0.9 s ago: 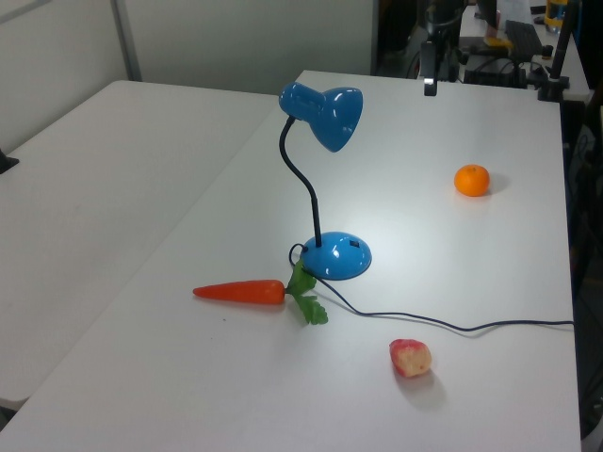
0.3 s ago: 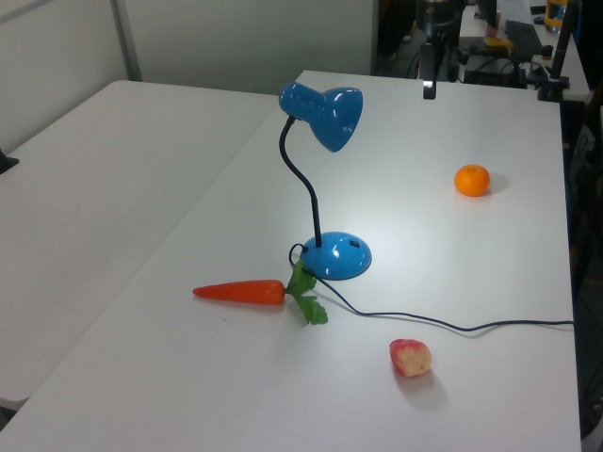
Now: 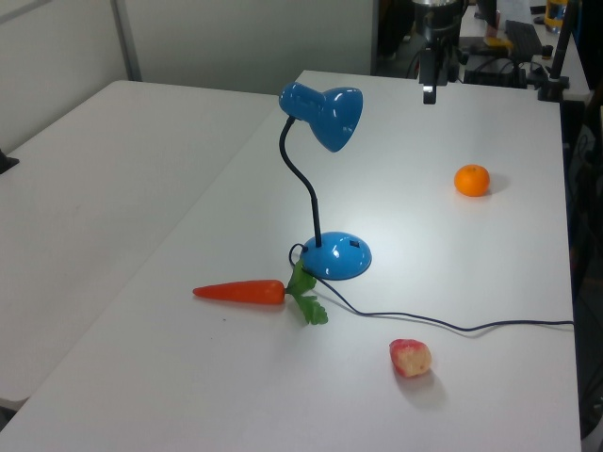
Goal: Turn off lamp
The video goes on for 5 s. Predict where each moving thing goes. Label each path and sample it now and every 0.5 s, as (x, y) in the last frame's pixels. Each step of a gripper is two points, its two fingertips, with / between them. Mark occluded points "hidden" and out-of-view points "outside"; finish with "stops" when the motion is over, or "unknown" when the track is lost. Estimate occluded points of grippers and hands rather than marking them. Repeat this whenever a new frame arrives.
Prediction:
gripper: (441, 86)/(430, 103) (442, 117)/(440, 126) (411, 148)/(411, 148) (382, 168)/(382, 168) (358, 206)/(358, 206) (353, 227)/(353, 227) (357, 233)/(357, 234) (358, 233)/(358, 233) (353, 235)/(353, 235) (356, 238)/(356, 238) (358, 240)/(358, 240)

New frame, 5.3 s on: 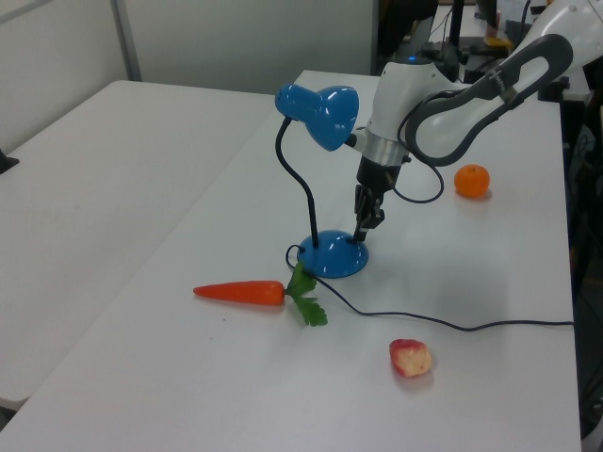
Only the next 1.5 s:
gripper: (358, 240)/(358, 240) (381, 217)/(381, 218) (421, 150)/(420, 153) (446, 88)/(439, 103)

